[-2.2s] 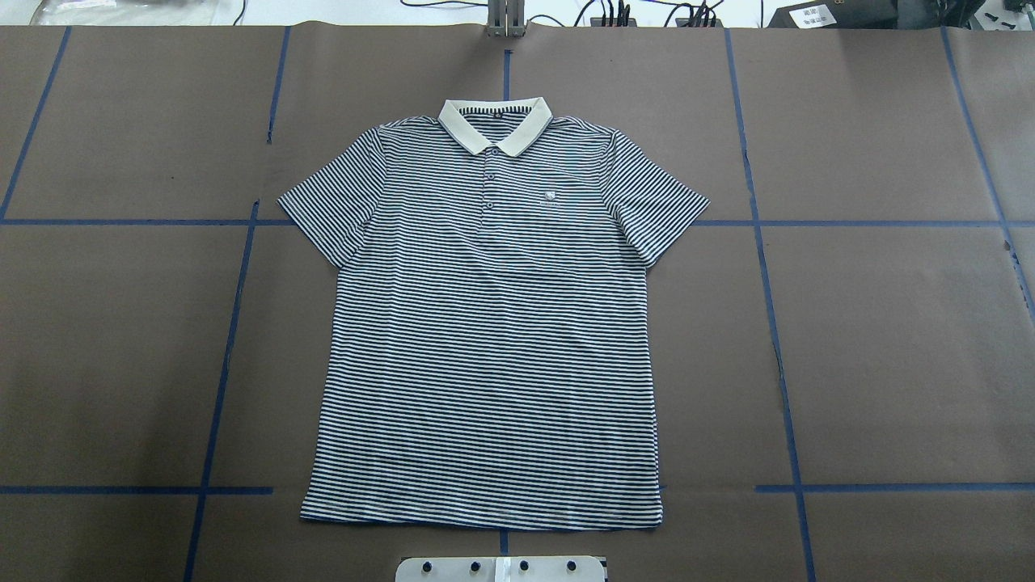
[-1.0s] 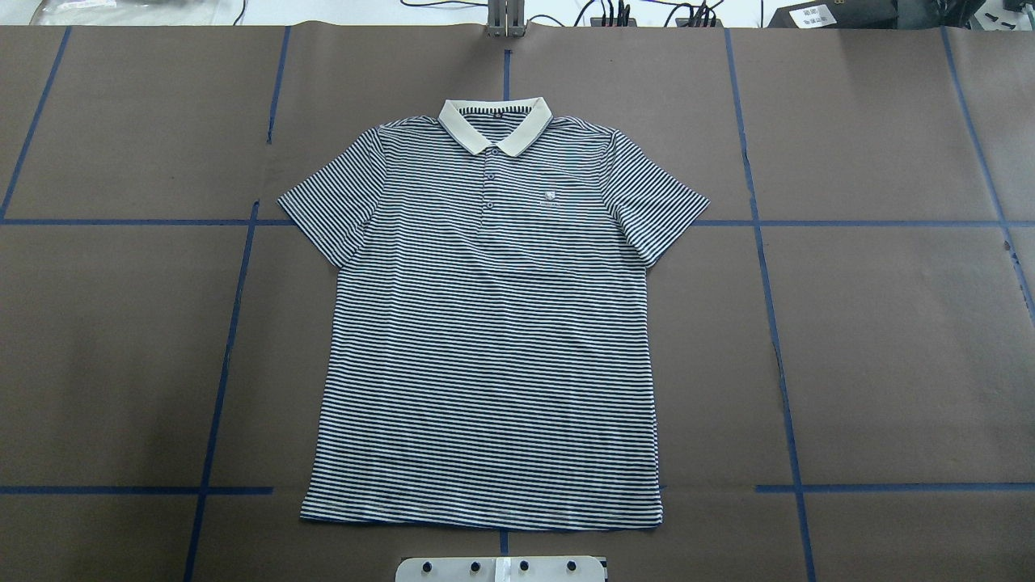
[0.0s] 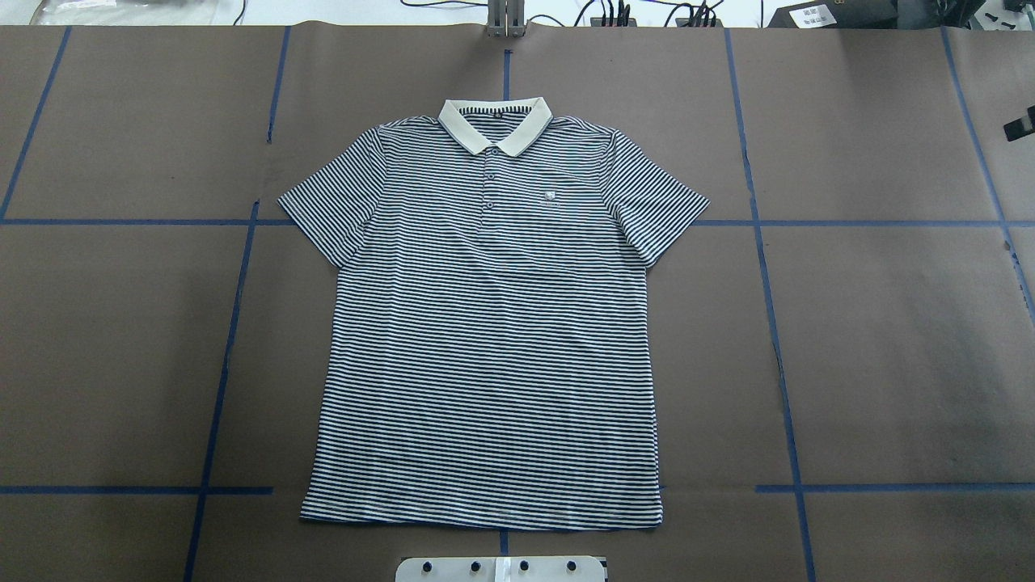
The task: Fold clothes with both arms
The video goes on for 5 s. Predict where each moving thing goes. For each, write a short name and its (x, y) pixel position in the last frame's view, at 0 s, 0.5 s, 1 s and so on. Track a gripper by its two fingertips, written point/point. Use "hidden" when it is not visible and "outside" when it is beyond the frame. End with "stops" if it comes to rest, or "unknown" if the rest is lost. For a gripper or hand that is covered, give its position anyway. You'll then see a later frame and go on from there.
robot's right gripper: (1002, 134)/outside (804, 122)/(859, 127) (702, 154)/(744, 161) (689, 178)/(726, 183) (688, 193)/(723, 197) (686, 202)/(720, 205) (693, 203)/(709, 204) (680, 190)/(680, 190) (616, 161)/(616, 161) (559, 156)/(559, 156) (543, 169)/(546, 170)

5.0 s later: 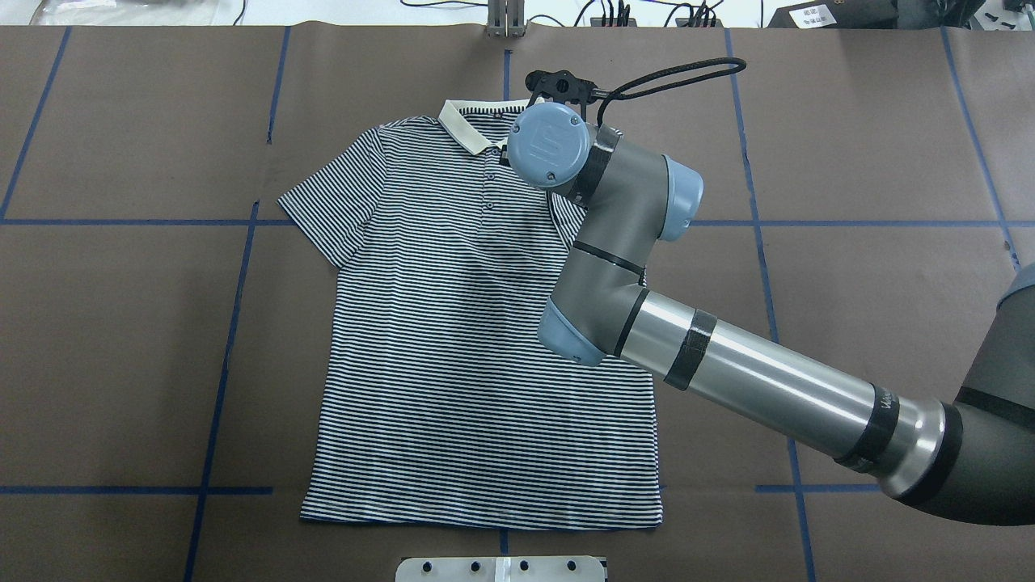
robot's left gripper: outside outside outside (106, 101)/(150, 116) (236, 150)/(273, 151) (267, 176)/(300, 176) (276, 190)/(304, 190) (276, 195)/(305, 194) (278, 192)/(301, 192) (286, 191)/(295, 191) (277, 192)/(300, 192)
robot's right gripper: (544, 168)/(547, 169) (521, 149)/(563, 154) (583, 94)/(643, 94) (743, 74)/(801, 66) (825, 82)/(881, 71) stops

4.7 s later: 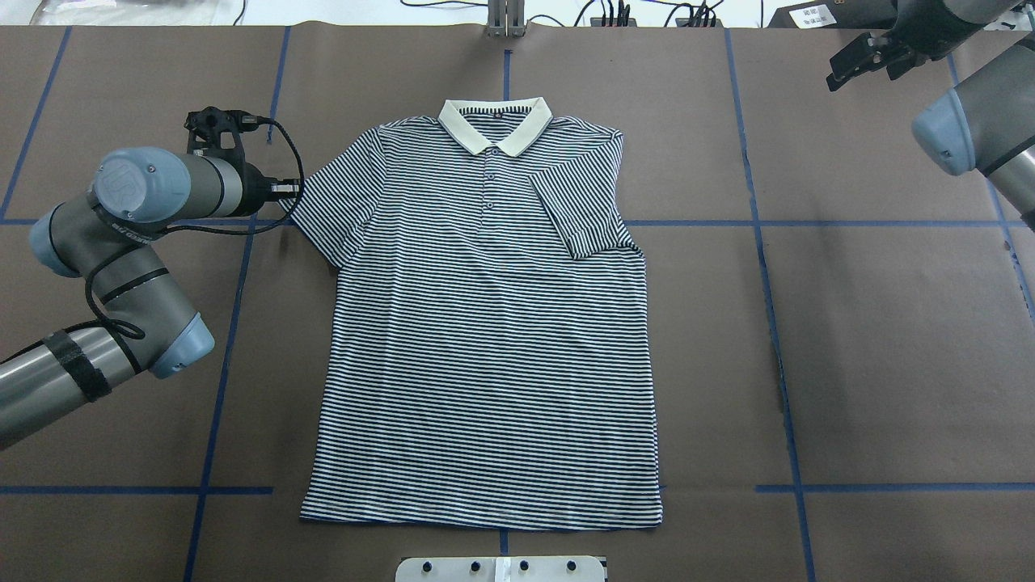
robot's left gripper: (285, 191)/(295, 191) (276, 192)/(298, 192) (275, 193)/(297, 193) (276, 194)/(298, 194) (278, 197)/(299, 197) (294, 194)/(295, 194) (333, 183)/(334, 183) (396, 192)/(397, 192) (424, 184)/(425, 184) (427, 185)/(456, 184) (395, 204)/(454, 204)
robot's right gripper: (831, 86)/(886, 75) (831, 86)/(887, 75) (831, 86)/(887, 76) (832, 87)/(888, 77) (832, 88)/(888, 77) (833, 89)/(889, 79) (833, 89)/(889, 79) (833, 89)/(889, 78) (831, 89)/(887, 79) (824, 87)/(881, 79) (751, 141)/(810, 142)

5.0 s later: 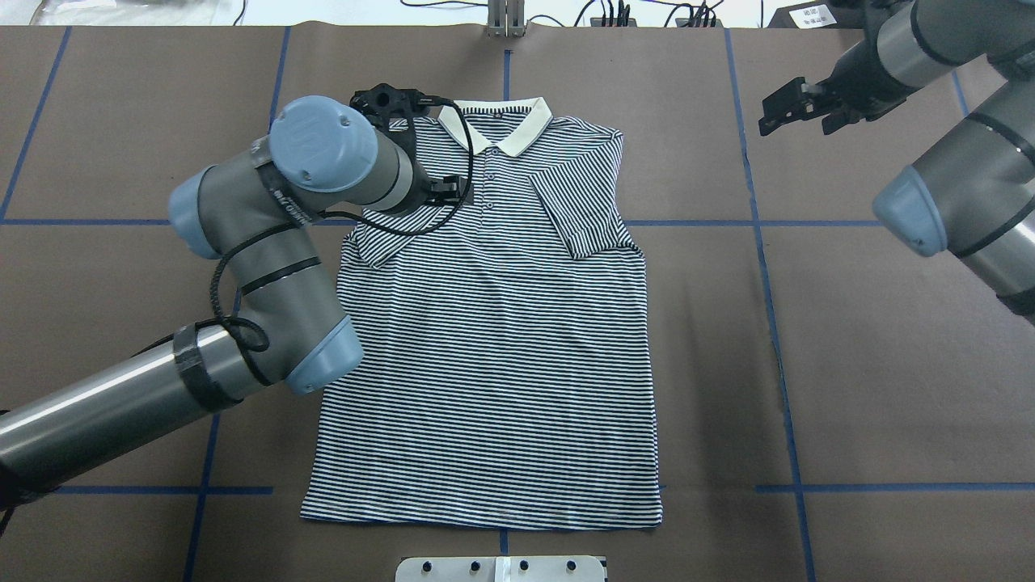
robot's left gripper: (398, 202)/(458, 201) (349, 254)/(411, 257) (321, 346)/(384, 345) (309, 451)/(361, 444) (297, 484)/(343, 478) (298, 494)/(340, 488) (308, 496)/(333, 493) (313, 501)/(331, 499) (312, 504)/(333, 502) (306, 504)/(333, 501) (303, 504)/(330, 501)
robot's right gripper: (759, 134)/(817, 133) (678, 277)/(740, 289) (639, 416)/(701, 436) (630, 462)/(694, 482) (627, 465)/(691, 485) stops

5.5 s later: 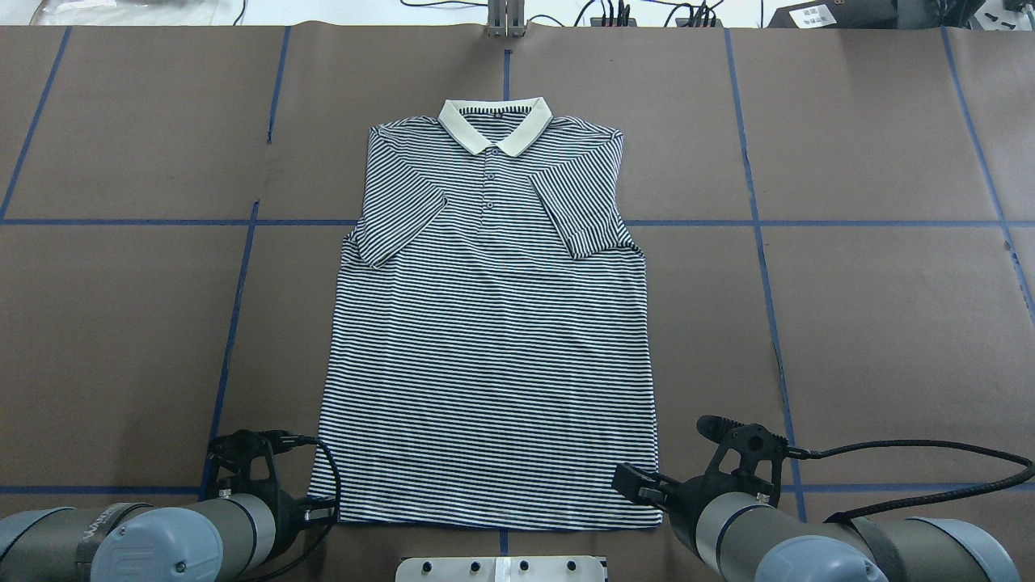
striped polo shirt: (488, 328) (488, 328) (488, 328) (488, 328) (488, 328) (488, 328) (488, 328) (490, 347) (501, 360) (492, 288) (493, 269)
robot's left gripper: (301, 506)/(331, 503) (305, 507)/(329, 505) (320, 508)/(322, 507) (326, 508)/(328, 508) (328, 509)/(331, 509) (329, 509)/(332, 509) (330, 509)/(332, 509) (315, 529)/(318, 528) (306, 481)/(309, 481) (309, 310)/(312, 310) (329, 197)/(332, 197)
robot's right gripper: (626, 470)/(690, 490) (626, 470)/(690, 489) (626, 470)/(690, 489) (627, 486)/(689, 501) (638, 508)/(675, 516) (641, 512)/(666, 518) (648, 514)/(649, 514) (666, 511)/(667, 511) (720, 497)/(722, 498) (681, 352)/(683, 353) (661, 201)/(662, 202)

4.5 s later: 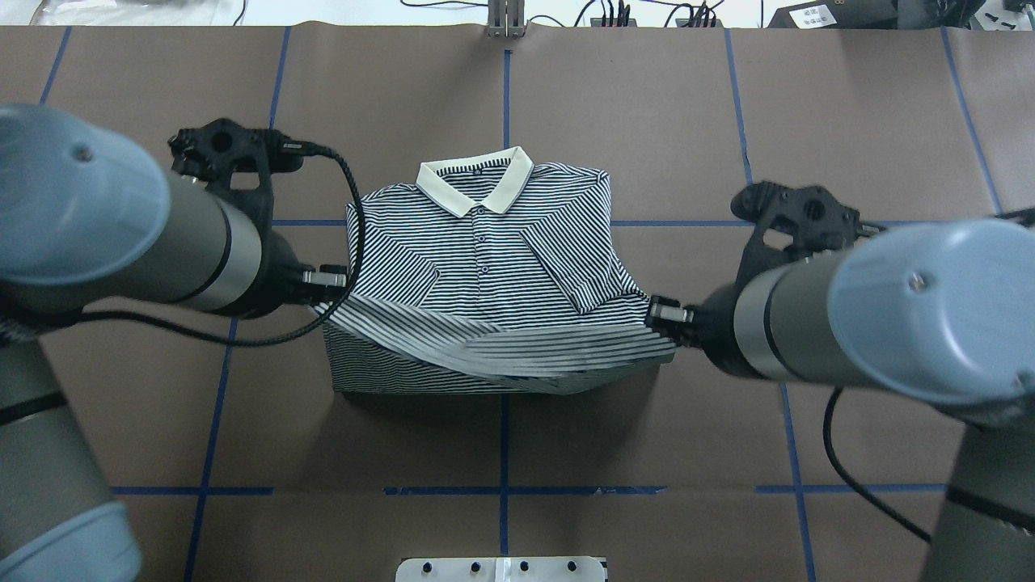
robot's left gripper: (310, 302)/(313, 302) (329, 193)/(332, 193) (342, 177)/(344, 177) (341, 190)/(344, 190) (322, 198)/(341, 201) (286, 203)/(343, 215) (296, 298)/(349, 297) (327, 335)/(353, 332) (334, 352)/(360, 350) (334, 356)/(358, 354) (340, 357)/(346, 356)
robot's right gripper: (680, 343)/(682, 343) (659, 196)/(661, 197) (616, 155)/(617, 155) (617, 160)/(617, 160) (617, 158)/(641, 164) (654, 141)/(710, 146) (666, 139)/(722, 142) stops

